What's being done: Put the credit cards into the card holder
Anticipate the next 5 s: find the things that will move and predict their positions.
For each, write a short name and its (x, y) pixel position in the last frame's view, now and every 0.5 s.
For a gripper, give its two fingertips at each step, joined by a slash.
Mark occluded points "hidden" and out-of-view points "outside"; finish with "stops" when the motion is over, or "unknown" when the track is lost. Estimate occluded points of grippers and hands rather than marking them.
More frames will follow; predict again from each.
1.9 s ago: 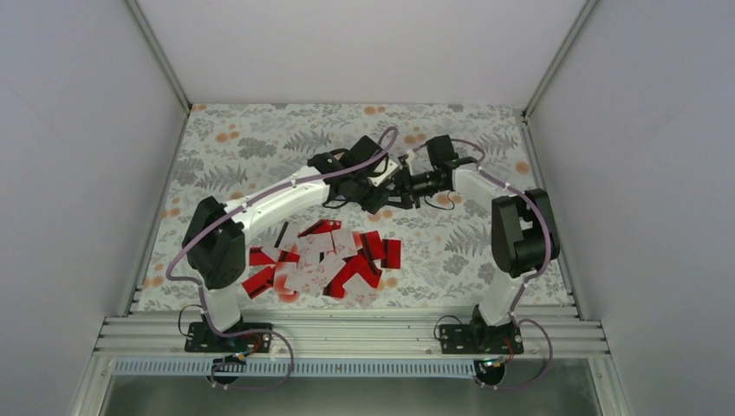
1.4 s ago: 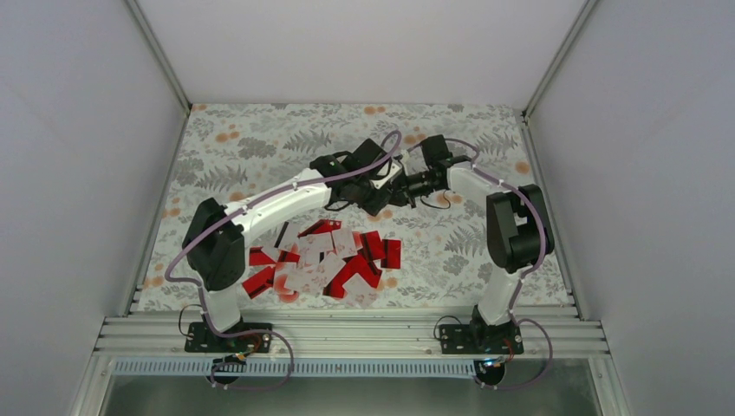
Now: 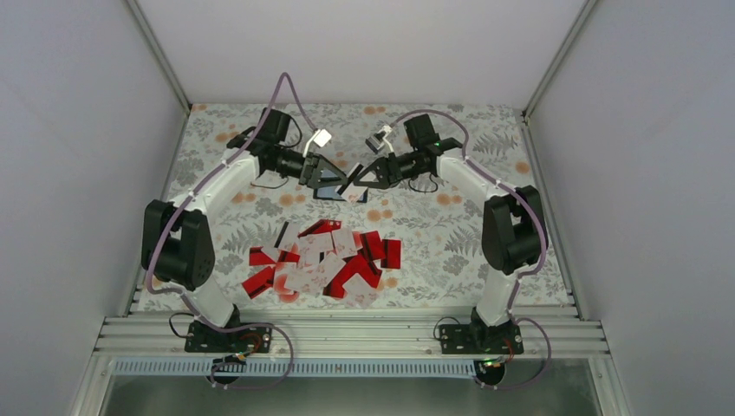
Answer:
robot's right gripper: (354, 184)/(354, 184) (351, 185)/(351, 186) (350, 186)/(350, 187) (346, 183)/(349, 186) (361, 168)/(372, 172) (361, 177)/(367, 181) (358, 178)/(363, 182) (358, 184)/(363, 187) stops

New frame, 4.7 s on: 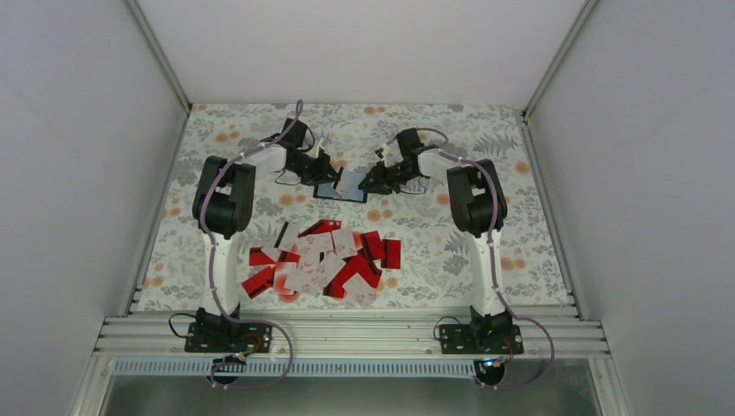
robot's left gripper: (339, 179)/(339, 179) (341, 179)/(342, 179) (345, 182)/(345, 181) (347, 182)/(347, 182) (350, 183)/(350, 183) stops

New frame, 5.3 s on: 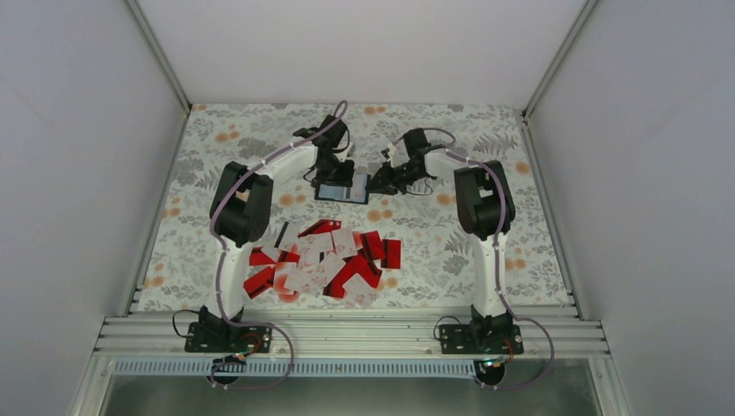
robot's left gripper: (347, 185)/(351, 185) (346, 189)/(346, 189) (346, 190)/(347, 190) (347, 190)/(347, 190) (348, 191)/(348, 191) (350, 190)/(350, 190) (344, 181)/(345, 181) (323, 177)/(324, 177) (297, 193)/(297, 193) (288, 203)/(293, 202) (260, 199)/(295, 201)
robot's right gripper: (366, 189)/(369, 190) (364, 183)/(368, 186) (363, 188)/(367, 191) (363, 189)/(367, 192) (361, 189)/(364, 191) (358, 189)/(362, 191) (353, 184)/(357, 187) (342, 175)/(346, 179) (326, 189)/(331, 192) (329, 186)/(336, 188) (359, 183)/(382, 177)

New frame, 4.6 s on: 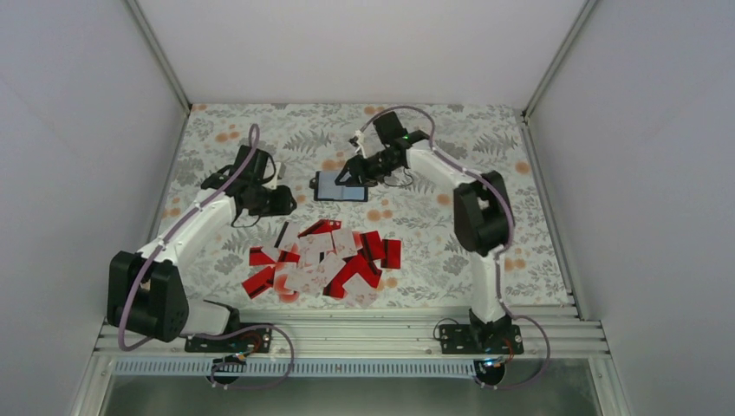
white card with black stripe: (287, 237) (287, 237) (287, 237) (287, 237) (287, 237) (292, 237) (294, 236) (297, 228) (308, 209) (327, 196) (338, 192)
robot's left gripper: (283, 206)/(295, 205) (251, 190)/(288, 194) (269, 221)/(301, 226) (270, 238)/(298, 244) (273, 237)/(298, 243) (280, 240)/(300, 244) (283, 239)/(301, 243) (288, 232)/(305, 235) (299, 210)/(316, 212) (324, 191)/(339, 193) (333, 191)/(348, 193)
robot's right gripper: (336, 183)/(346, 185) (365, 161)/(396, 151) (378, 153)/(410, 153) (381, 167)/(413, 169) (381, 168)/(413, 170) (379, 171)/(411, 172) (375, 168)/(405, 169) (365, 168)/(393, 170) (357, 158)/(382, 161) (346, 174)/(358, 181) (340, 180)/(347, 185)

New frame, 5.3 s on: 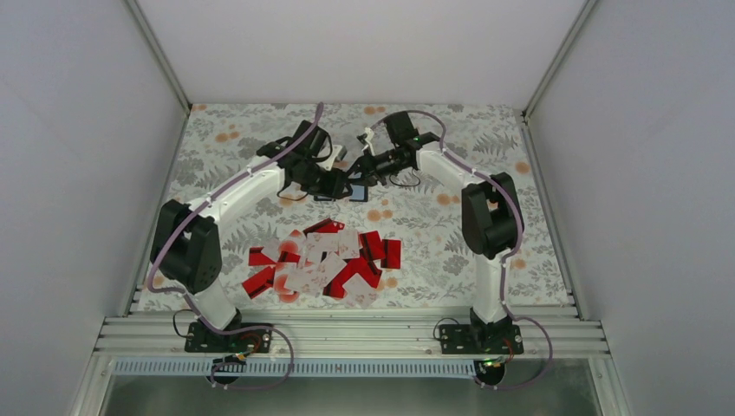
white card with black stripe: (342, 191) (341, 186) (339, 180) (337, 175) (332, 174) (327, 172) (325, 170) (325, 165) (333, 166) (343, 174) (341, 176)
robot's left gripper: (336, 190)/(351, 192) (334, 189)/(354, 191) (321, 173)/(346, 174) (310, 175)/(321, 173) (318, 173)/(322, 172) (321, 170)/(322, 170) (322, 170)/(322, 170) (320, 159)/(321, 159) (332, 169)/(333, 169) (343, 175)/(343, 175) (340, 176)/(340, 176)
robot's right gripper: (341, 182)/(342, 182) (343, 184)/(343, 185) (343, 180)/(343, 181) (338, 170)/(339, 171) (331, 167)/(331, 168) (326, 170)/(326, 170) (325, 165)/(325, 168) (331, 162)/(339, 167) (355, 161)/(370, 166) (360, 173)/(370, 178) (361, 181)/(367, 184)

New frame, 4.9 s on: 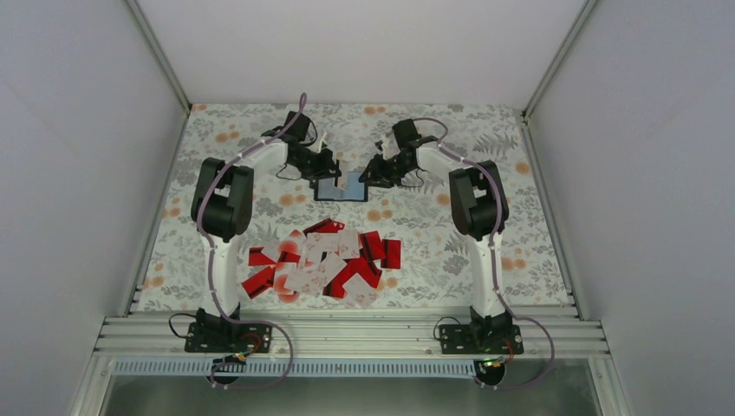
white card with black stripe: (341, 176) (341, 178) (341, 180) (342, 182) (344, 182) (346, 183) (347, 184) (350, 184) (353, 183) stops
robot's left gripper: (340, 175)/(340, 175) (339, 179)/(339, 179) (339, 179)/(339, 179) (339, 182)/(339, 182) (341, 183)/(341, 182) (342, 185)/(342, 185) (344, 185)/(344, 185) (347, 184)/(347, 184) (351, 184)/(351, 184) (351, 185)/(352, 185) (353, 186)/(358, 184)
robot's right gripper: (361, 180)/(368, 183) (361, 184)/(366, 187) (361, 185)/(366, 188) (361, 185)/(365, 188) (361, 186)/(365, 188) (361, 186)/(365, 188) (361, 186)/(365, 188) (363, 186)/(366, 188) (367, 186)/(371, 188) (374, 190)/(379, 191) (372, 191)/(374, 192)

